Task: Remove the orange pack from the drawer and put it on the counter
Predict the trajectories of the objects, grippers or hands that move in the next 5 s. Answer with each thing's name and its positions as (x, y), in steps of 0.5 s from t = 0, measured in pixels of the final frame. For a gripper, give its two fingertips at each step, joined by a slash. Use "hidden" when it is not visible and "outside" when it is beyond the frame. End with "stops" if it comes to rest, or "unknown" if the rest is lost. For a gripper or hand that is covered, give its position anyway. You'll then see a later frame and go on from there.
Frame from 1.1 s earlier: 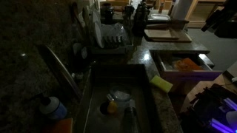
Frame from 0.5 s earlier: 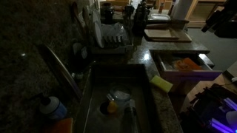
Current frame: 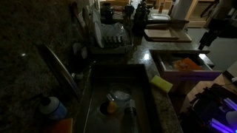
orange snack pack: (187, 66) (187, 66) (187, 66) (188, 66) (189, 66) (188, 64) (192, 61) (198, 49) (196, 23) (190, 16) (178, 19)
gripper: (207, 46)/(200, 50) (204, 49)/(198, 54) (198, 57)/(191, 61) (194, 60)/(187, 63) (197, 61)/(191, 64) (191, 61)/(189, 62) (192, 57)/(192, 57) (202, 43)/(201, 43) (203, 3)/(203, 3) (200, 2)/(200, 2) outside

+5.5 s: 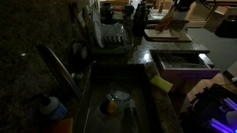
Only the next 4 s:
orange snack pack: (166, 21) (157, 18) (150, 16) (152, 22) (151, 27) (149, 30) (149, 35) stops
gripper: (171, 13)/(171, 13) (163, 6)/(163, 6) (155, 10)/(155, 10) (156, 14)/(156, 14) (155, 21)/(155, 21) (153, 24)/(153, 24) (153, 29)/(153, 29) (152, 29)/(152, 28) (157, 25)/(154, 22)

